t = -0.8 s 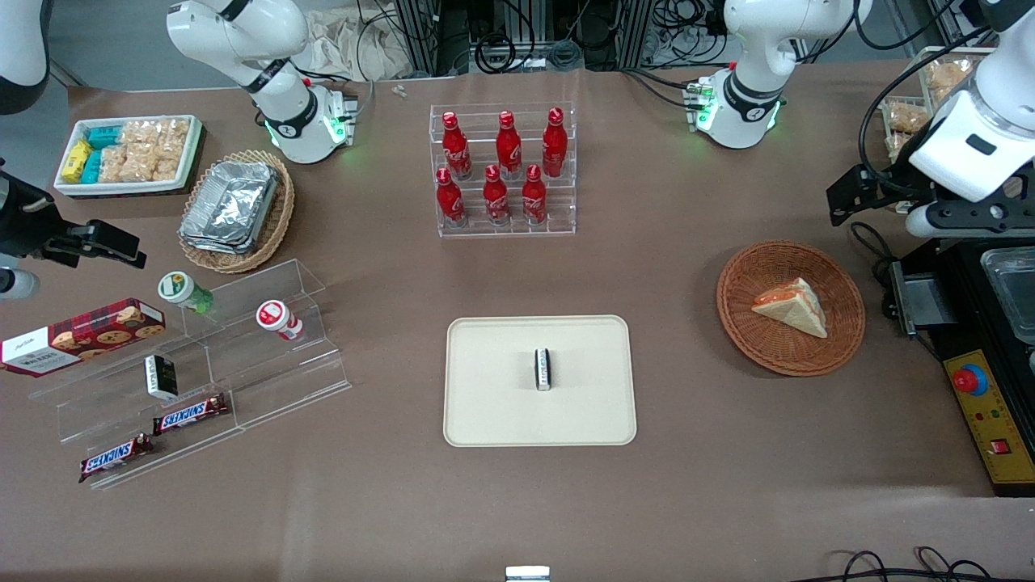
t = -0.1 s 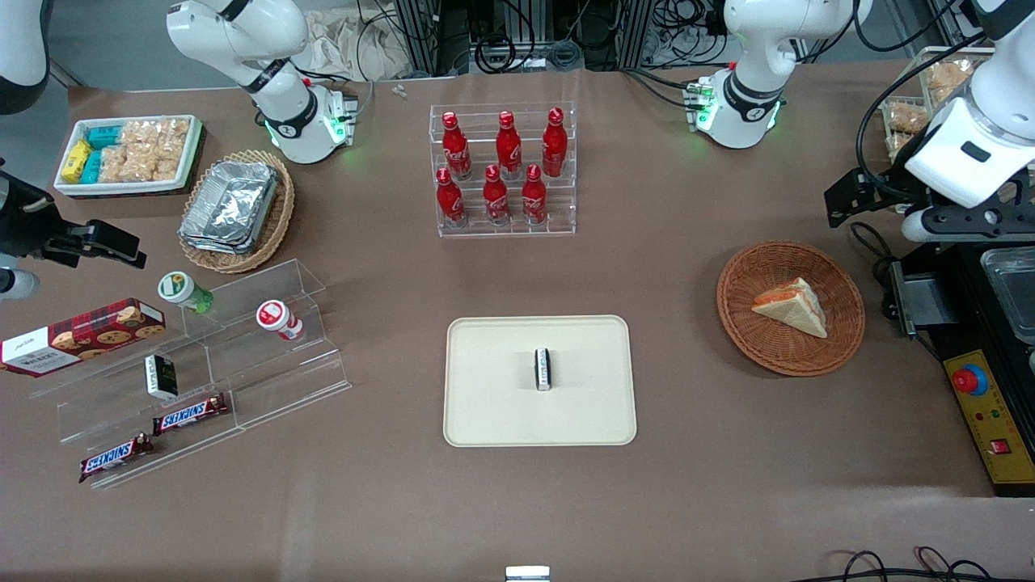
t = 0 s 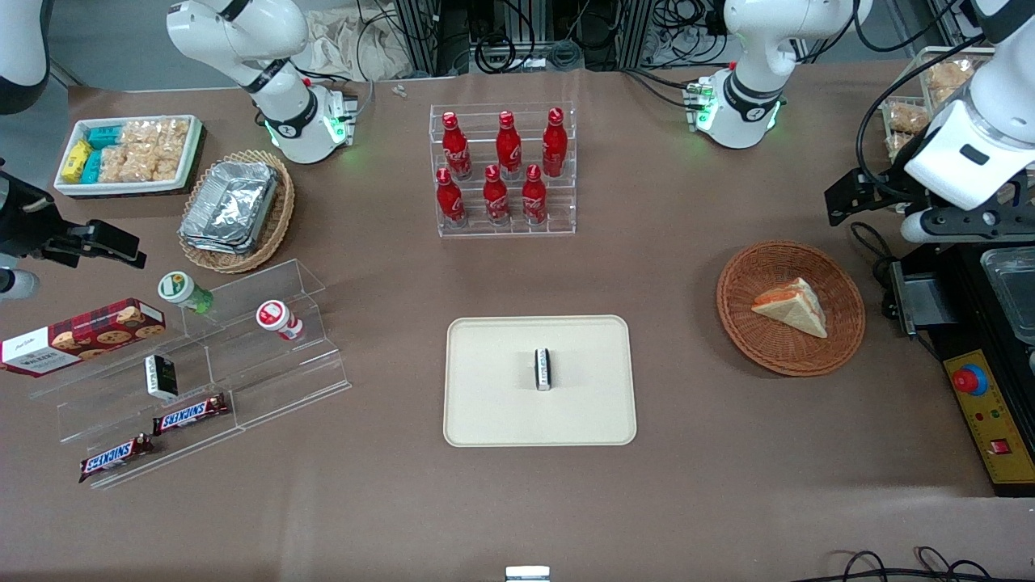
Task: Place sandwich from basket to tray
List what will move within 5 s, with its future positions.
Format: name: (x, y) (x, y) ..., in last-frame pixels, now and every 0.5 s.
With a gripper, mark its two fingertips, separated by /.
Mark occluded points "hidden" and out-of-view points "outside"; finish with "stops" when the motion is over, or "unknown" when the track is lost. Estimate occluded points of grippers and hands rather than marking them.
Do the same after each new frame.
triangular wrapped sandwich: (791, 306) (791, 306) (791, 306) (791, 306) (791, 306) (791, 306) (791, 306) (788, 296) (781, 273) (721, 308) (662, 344)
gripper: (831, 222)/(899, 220) (875, 230)/(940, 213) (879, 276)/(918, 241) (852, 304)/(866, 263) (819, 312)/(827, 270) (800, 312)/(807, 271) (791, 310)/(797, 284) (792, 296)/(796, 286) (774, 263)/(781, 257) (694, 275)/(703, 272) (631, 321)/(640, 321)

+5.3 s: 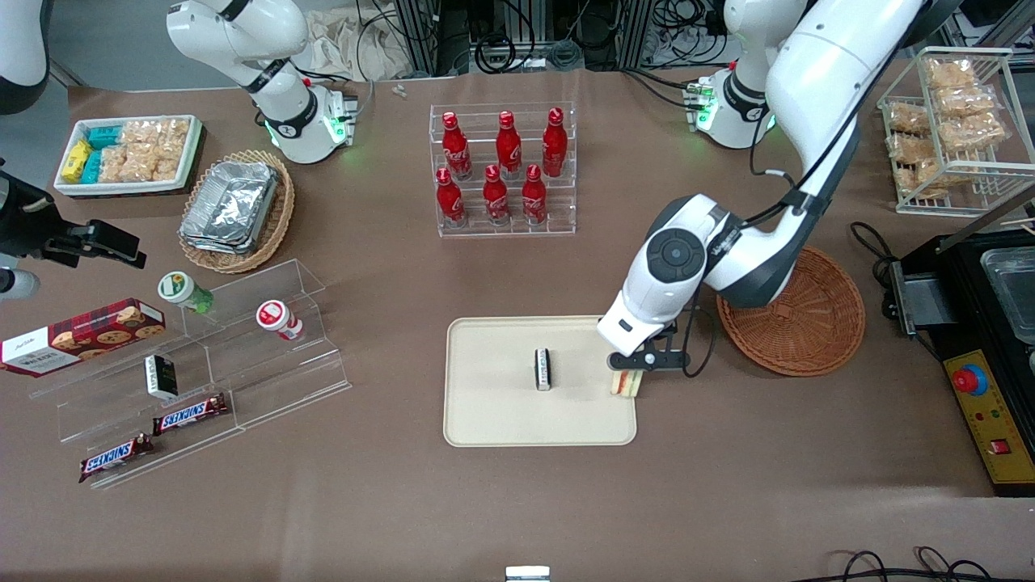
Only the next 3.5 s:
gripper: (623, 343)/(632, 342) (619, 354)/(628, 354) (609, 354)/(628, 354) (592, 361)/(635, 359) (616, 359)/(665, 353) (686, 303)/(744, 297) (795, 240)/(859, 232) (812, 230)/(876, 222)

